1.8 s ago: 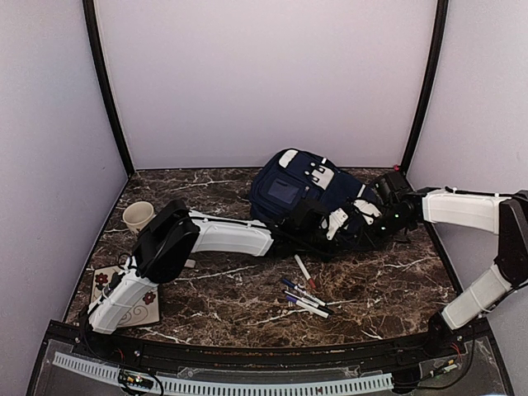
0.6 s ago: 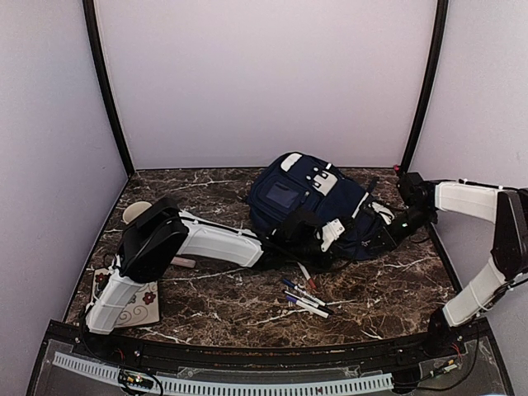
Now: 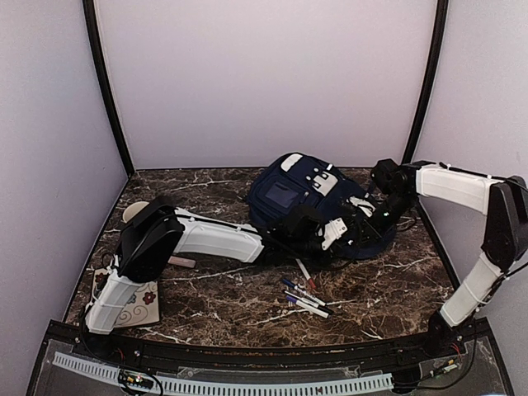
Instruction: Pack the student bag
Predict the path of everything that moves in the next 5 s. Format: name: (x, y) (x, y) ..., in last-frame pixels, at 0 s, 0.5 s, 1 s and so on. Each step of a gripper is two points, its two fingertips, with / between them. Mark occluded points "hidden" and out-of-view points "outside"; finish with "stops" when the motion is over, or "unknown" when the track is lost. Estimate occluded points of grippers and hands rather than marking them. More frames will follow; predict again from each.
navy blue backpack: (318, 206) (317, 208) (315, 210) (311, 212) (308, 213) stops
robot's left gripper: (341, 251)/(342, 252) (340, 253)/(340, 254) (327, 257)/(328, 259) (308, 252)/(310, 255) (317, 249)/(323, 266) (330, 250)/(336, 265) (329, 255)/(332, 260) (328, 250)/(335, 264) (341, 245)/(348, 260) (342, 259)/(342, 261) (336, 261)/(337, 263)
robot's right gripper: (354, 247)/(355, 246) (368, 244)/(369, 243) (396, 238)/(397, 238) (383, 246)/(383, 246) (359, 249)/(359, 248) (356, 249)/(357, 248) (360, 261)/(360, 261) (360, 262)/(360, 262) (359, 261)/(360, 260) (364, 259)/(365, 258) (383, 246)/(384, 245)

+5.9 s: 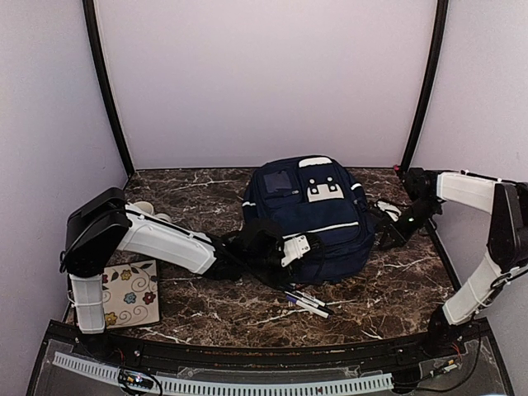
robot's left gripper: (299, 260)/(300, 262) (321, 244)/(327, 263) (341, 252)/(347, 266) (342, 254)/(344, 258) (341, 257)/(342, 260) (340, 258)/(342, 261) (340, 257)/(342, 261) (343, 235)/(352, 250) (292, 190)/(313, 211) (247, 213)/(262, 228) (243, 223)/(260, 239)
robot's right gripper: (382, 248)/(382, 247) (372, 248)/(373, 248) (372, 248)/(372, 248) (378, 248)/(378, 247) (376, 233)/(377, 233) (374, 228)/(374, 228) (373, 226)/(376, 226) (386, 193)/(394, 190) (381, 173)/(400, 166) (359, 187)/(374, 179) (345, 213)/(352, 201)

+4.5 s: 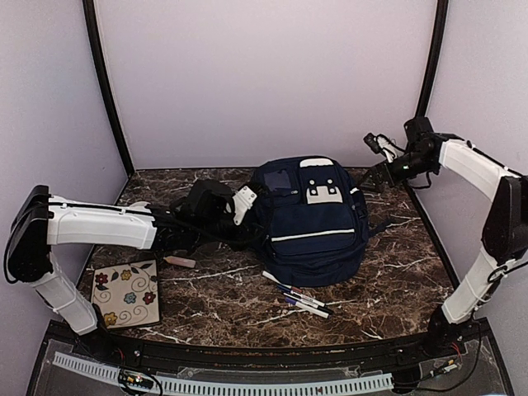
pink highlighter with yellow tip: (180, 262) (180, 262) (180, 262) (180, 262) (180, 262) (175, 262) (175, 263) (179, 276) (225, 297) (247, 306) (247, 306)
robot's left gripper: (246, 216)/(262, 230) (243, 222)/(261, 238) (204, 219)/(234, 231) (193, 216)/(220, 227) (181, 243)/(202, 261) (175, 253)/(192, 269) (182, 258)/(193, 268) (191, 265)/(196, 269) (250, 288)/(254, 292) (238, 255)/(253, 269) (192, 199)/(214, 209)
robot's right gripper: (358, 186)/(372, 177) (343, 221)/(349, 209) (326, 262)/(327, 247) (312, 295)/(309, 280) (311, 294)/(310, 280) (312, 291)/(310, 277) (313, 290)/(312, 278) (314, 287)/(313, 278) (319, 278)/(319, 270) (298, 277)/(296, 265) (260, 305)/(252, 286)

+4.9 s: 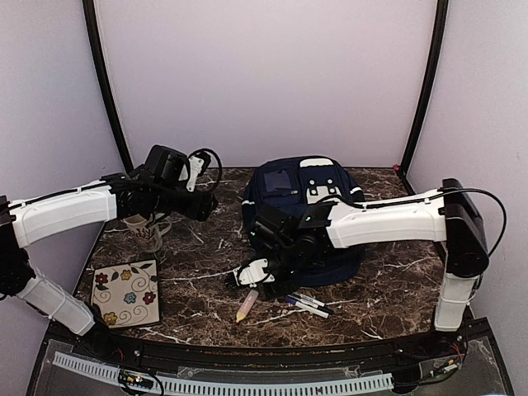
pink highlighter with yellow tip: (247, 306) (247, 306) (245, 309) (271, 272) (336, 231) (366, 215) (367, 215) (366, 214) (363, 221) (341, 228) hidden
robot's left gripper: (194, 195)/(216, 205) (189, 196)/(211, 206) (187, 190)/(209, 200) (195, 197)/(219, 210) (259, 222)/(271, 241) (298, 235)/(304, 256) (299, 239)/(303, 254) (307, 238)/(307, 239) (307, 223)/(308, 224) (301, 204)/(302, 205) (301, 203)/(303, 204)
robot's right gripper: (264, 300)/(258, 281) (252, 311)/(243, 293) (252, 311)/(249, 304) (264, 290)/(261, 281) (348, 240)/(350, 233) (369, 223)/(373, 218) (370, 223)/(374, 218) (369, 222)/(374, 217) (368, 227)/(371, 221) (351, 244)/(352, 235) (326, 232)/(326, 223)

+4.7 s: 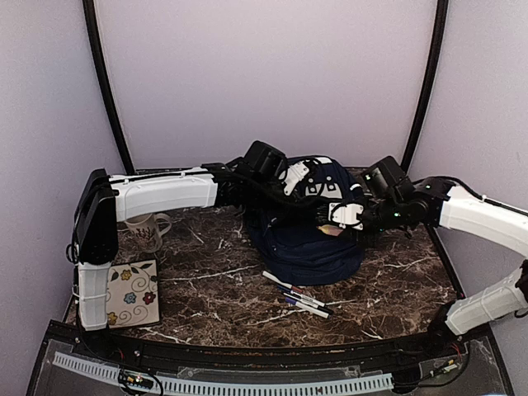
navy blue backpack: (305, 220) (305, 220) (305, 220) (305, 220) (300, 221) (297, 223) (289, 220) (282, 217) (274, 215) stops
pink highlighter with yellow tip: (332, 230) hidden hidden hidden (309, 214) (301, 215) (292, 211) (283, 206) (275, 202) stops
white marker with red cap: (281, 283) (281, 283) (281, 283) (281, 283) (277, 283) (270, 288) stops
robot's left gripper: (302, 204)/(303, 206) (301, 202)/(303, 203) (301, 199)/(302, 200) (297, 202)/(298, 203) (290, 206)/(291, 207) (284, 204)/(285, 205) (278, 199)/(279, 200) (268, 197)/(269, 198) (256, 192)/(257, 193) stops
robot's right gripper: (340, 236)/(340, 227) (322, 225)/(323, 216) (316, 215)/(318, 202) (320, 224)/(323, 208) (317, 266)/(316, 255) (304, 305)/(302, 296) (296, 288)/(296, 282) (286, 270)/(287, 264) (277, 273)/(277, 265) (263, 283)/(263, 272) (266, 293)/(267, 282)

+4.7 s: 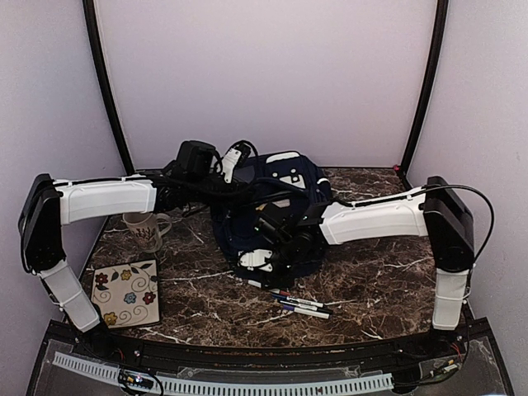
white marker with red cap: (269, 288) (267, 291) (265, 294) (262, 278) hidden hidden hidden hidden (277, 210) stops
robot's right gripper: (264, 289)/(264, 278) (266, 293)/(267, 284) (261, 296)/(261, 292) (260, 284)/(259, 280) (271, 237)/(271, 233) (265, 223)/(265, 219) (270, 210)/(269, 201) (276, 217)/(275, 204) (280, 260)/(279, 246) (303, 300)/(301, 291) (308, 306)/(307, 299)

